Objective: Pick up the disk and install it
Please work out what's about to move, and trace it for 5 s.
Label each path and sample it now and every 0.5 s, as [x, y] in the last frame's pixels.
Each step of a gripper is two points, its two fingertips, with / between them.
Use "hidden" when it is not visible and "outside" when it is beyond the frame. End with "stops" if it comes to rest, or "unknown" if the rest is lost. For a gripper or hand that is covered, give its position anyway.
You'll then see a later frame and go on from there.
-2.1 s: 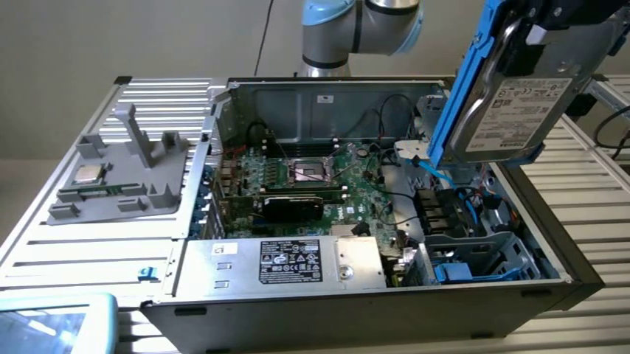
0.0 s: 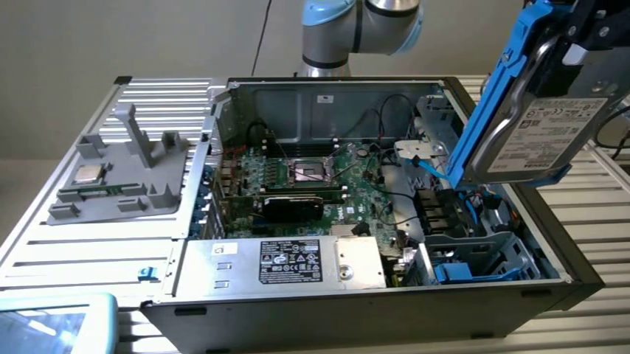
hard disk in blue caddy: [548, 98] [553, 98] [558, 97] [561, 97] [563, 97] [563, 97] [564, 97] [564, 97] [562, 98] [558, 100] [554, 101]
gripper: [520, 70]/[543, 90] [526, 70]/[549, 90] [530, 71]/[553, 91] [535, 71]/[558, 90] [536, 70]/[559, 90] [536, 70]/[559, 89] [536, 70]/[558, 90] [536, 70]/[558, 90] [535, 71]/[558, 90] [531, 68]/[552, 88] [526, 75]/[546, 95]

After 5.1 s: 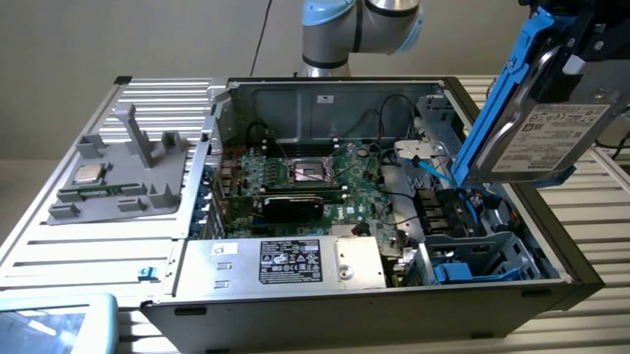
hard disk in blue caddy: [553, 101] [550, 115] [548, 129] [545, 145] [542, 154] [537, 165] [533, 176] [529, 182] [525, 188] [523, 192] [520, 193]
gripper: [525, 77]/[545, 97] [521, 90]/[541, 110] [520, 104]/[539, 126] [519, 119]/[538, 142] [515, 130]/[533, 153] [509, 140]/[526, 163] [505, 151]/[522, 175] [501, 161]/[517, 185] [497, 167]/[512, 192] stops

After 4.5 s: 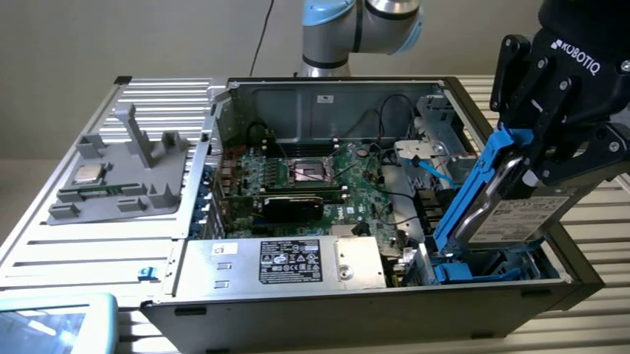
hard disk in blue caddy: [523, 192] [520, 193] [518, 196] [517, 198] [516, 198] [515, 201] [514, 202] [513, 202] [512, 204] stops
gripper: [497, 168]/[512, 192] [495, 168]/[509, 192] [492, 172]/[506, 196] [491, 174]/[505, 197] [490, 174]/[505, 198] [489, 177]/[503, 200] [488, 177]/[502, 201] [488, 178]/[502, 202] [487, 179]/[501, 203] [486, 182]/[499, 205] [485, 184]/[498, 208]

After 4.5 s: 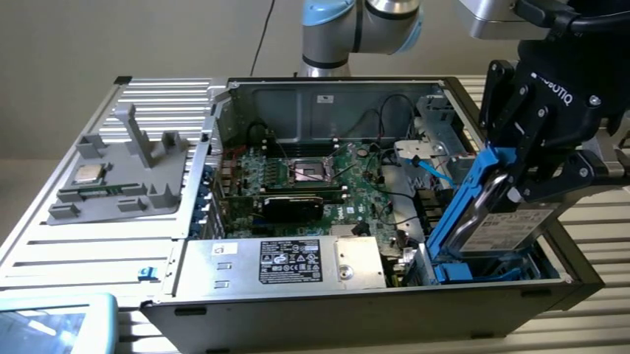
hard disk in blue caddy: [510, 206] [509, 208] [507, 210] [506, 212] [505, 213] [504, 213] stops
gripper: [486, 182]/[499, 205] [485, 184]/[498, 208] [483, 187]/[496, 210] [481, 189]/[494, 212] [480, 190]/[493, 214] stops

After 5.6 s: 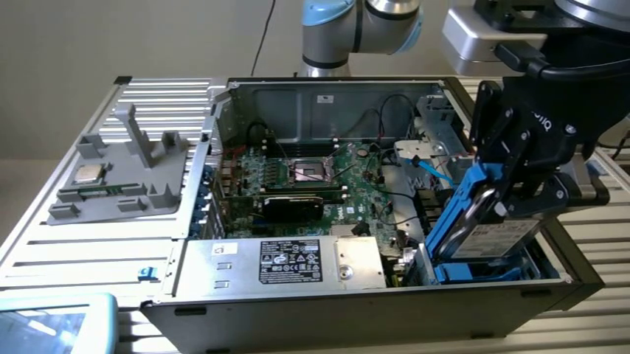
hard disk in blue caddy: [500, 218] [499, 219] [499, 219] [499, 219] [489, 233] [470, 258] [466, 264] stops

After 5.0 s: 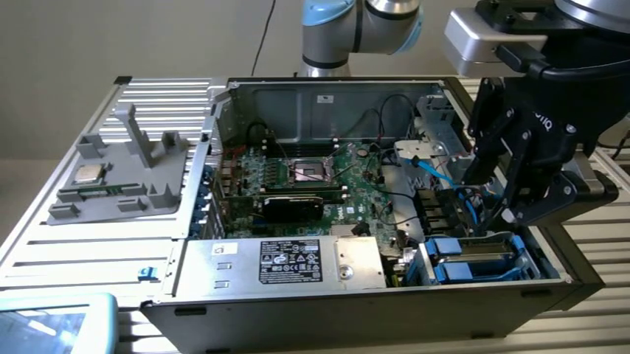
gripper: [474, 184]/[495, 224] [484, 179]/[505, 219] [500, 177]/[524, 216] [515, 176]/[540, 214] [525, 175]/[550, 212] [519, 175]/[542, 211] [511, 173]/[532, 209] [507, 175]/[527, 209] [505, 175]/[524, 209] [502, 171]/[520, 205] [501, 172]/[518, 205]

